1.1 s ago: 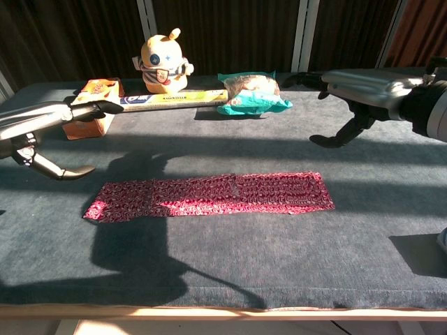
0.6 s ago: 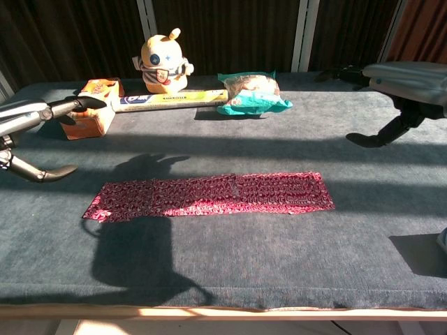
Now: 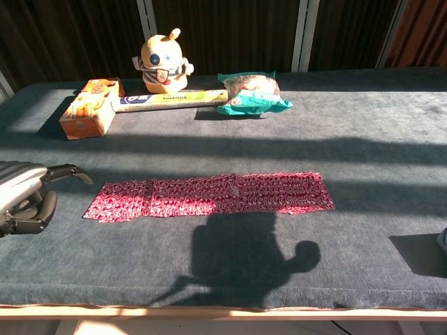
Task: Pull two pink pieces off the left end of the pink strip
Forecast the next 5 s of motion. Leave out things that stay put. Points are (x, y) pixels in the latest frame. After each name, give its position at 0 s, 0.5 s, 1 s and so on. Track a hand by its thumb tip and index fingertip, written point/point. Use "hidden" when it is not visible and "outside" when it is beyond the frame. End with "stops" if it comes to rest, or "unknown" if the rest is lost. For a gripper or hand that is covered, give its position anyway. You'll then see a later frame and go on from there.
pink patterned card: (109, 200) (109, 200) (104, 205) (86, 227) (70, 254) (68, 265) stops
pink patterned card: (117, 201) (117, 201) (117, 201) (117, 201) (117, 201) (117, 201) (117, 201) (109, 198) (86, 192) (60, 191) (59, 191)
left robot hand: (53, 192)/(92, 183) (84, 206)/(113, 195) (75, 211)/(102, 203) (54, 232)/(84, 224) (40, 241)/(79, 226) (58, 219)/(100, 193) (78, 218)/(113, 194) (76, 221)/(109, 199) (57, 212)/(89, 193) (29, 193)/(57, 174) (6, 172)/(34, 105)

